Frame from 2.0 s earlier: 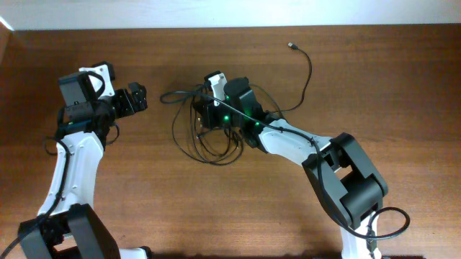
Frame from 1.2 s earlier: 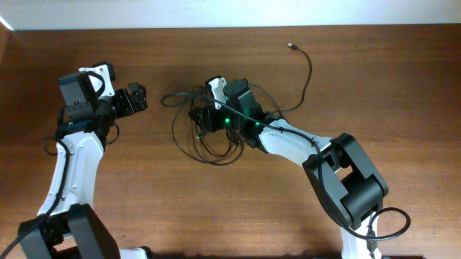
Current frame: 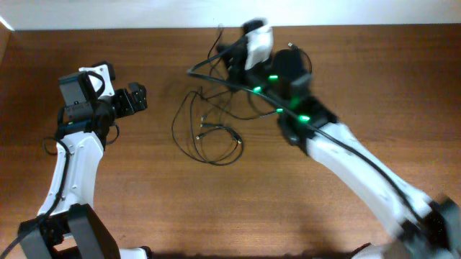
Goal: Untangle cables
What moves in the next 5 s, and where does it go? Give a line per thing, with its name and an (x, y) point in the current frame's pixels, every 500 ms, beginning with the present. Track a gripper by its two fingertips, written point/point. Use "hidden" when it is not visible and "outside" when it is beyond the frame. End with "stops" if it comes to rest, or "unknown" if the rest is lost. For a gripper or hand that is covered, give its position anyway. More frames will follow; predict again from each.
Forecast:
thin black cable: (220, 81) (280, 58) (323, 85) (355, 125) (391, 139) (410, 150) (422, 160) (424, 170) stops
robot's right gripper: (220, 45)/(220, 45) (294, 17)/(294, 17) (352, 45)/(353, 45) (429, 82)/(429, 82) outside outside outside outside (310, 77)/(337, 86) (218, 110)/(246, 101) (181, 100)/(208, 101)

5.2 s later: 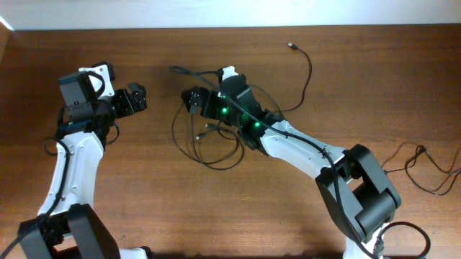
long black USB cable: (233, 117) (233, 117) (233, 117) (233, 117) (232, 116) (225, 107) (208, 83) (201, 42) (257, 33) (295, 35) (336, 52)
robot's right gripper: (183, 93)/(208, 100) (183, 78)/(195, 101) (190, 80)/(197, 100) (181, 95)/(188, 110) (185, 99)/(186, 102) (179, 77)/(179, 77) (161, 25)/(161, 25) outside outside outside outside

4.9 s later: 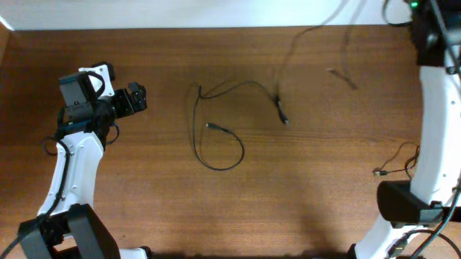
long black USB cable: (324, 45) (385, 81) (324, 49) (337, 63) (375, 80) (384, 97) (391, 108) (395, 109) stops
robot's right gripper: outside (460, 5)/(460, 5) outside (413, 3)/(413, 3) outside outside outside (418, 38)/(439, 60) (225, 78)/(255, 74) (181, 105)/(210, 104) (190, 105)/(190, 105)

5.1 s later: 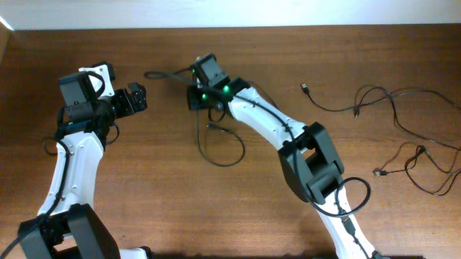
shorter black USB cable: (228, 119) (227, 78) (228, 45) (234, 45) (261, 43) (321, 49) (367, 63) (381, 70) (393, 76) stops
robot's right gripper: (192, 97)/(192, 97) outside outside outside outside (374, 22)/(374, 22) (459, 64)/(459, 64) (439, 50)/(451, 79) (336, 7)/(371, 15) (313, 16)/(348, 19) (313, 16)/(349, 19)

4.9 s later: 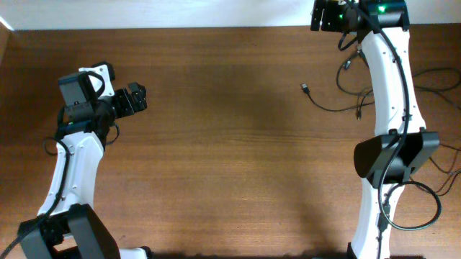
robot's left gripper: (114, 98)/(145, 89) (114, 98)/(145, 89) (115, 102)/(145, 93) (107, 59)/(148, 60) (92, 83)/(143, 90) (105, 139)/(152, 142) (115, 154)/(156, 155) (116, 158)/(156, 158) stops
robot's right gripper: (313, 16)/(349, 19) (313, 16)/(349, 19) (313, 16)/(349, 19) (313, 16)/(349, 19) (313, 16)/(349, 19) (313, 16)/(349, 19) (313, 16)/(349, 19) (313, 16)/(349, 19) (313, 16)/(349, 19) (313, 16)/(349, 19) (316, 57)/(352, 59)

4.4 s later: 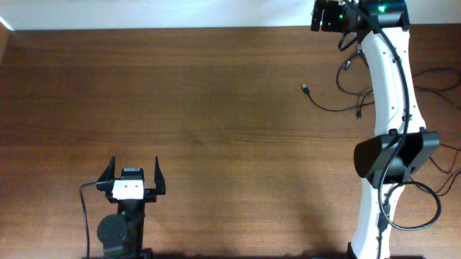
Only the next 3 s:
robot's right gripper: (313, 16)/(349, 19) (314, 51)/(350, 53) (321, 111)/(355, 114) (340, 146)/(372, 155) (340, 155)/(372, 164) (335, 156)/(374, 155) (332, 157)/(372, 154)

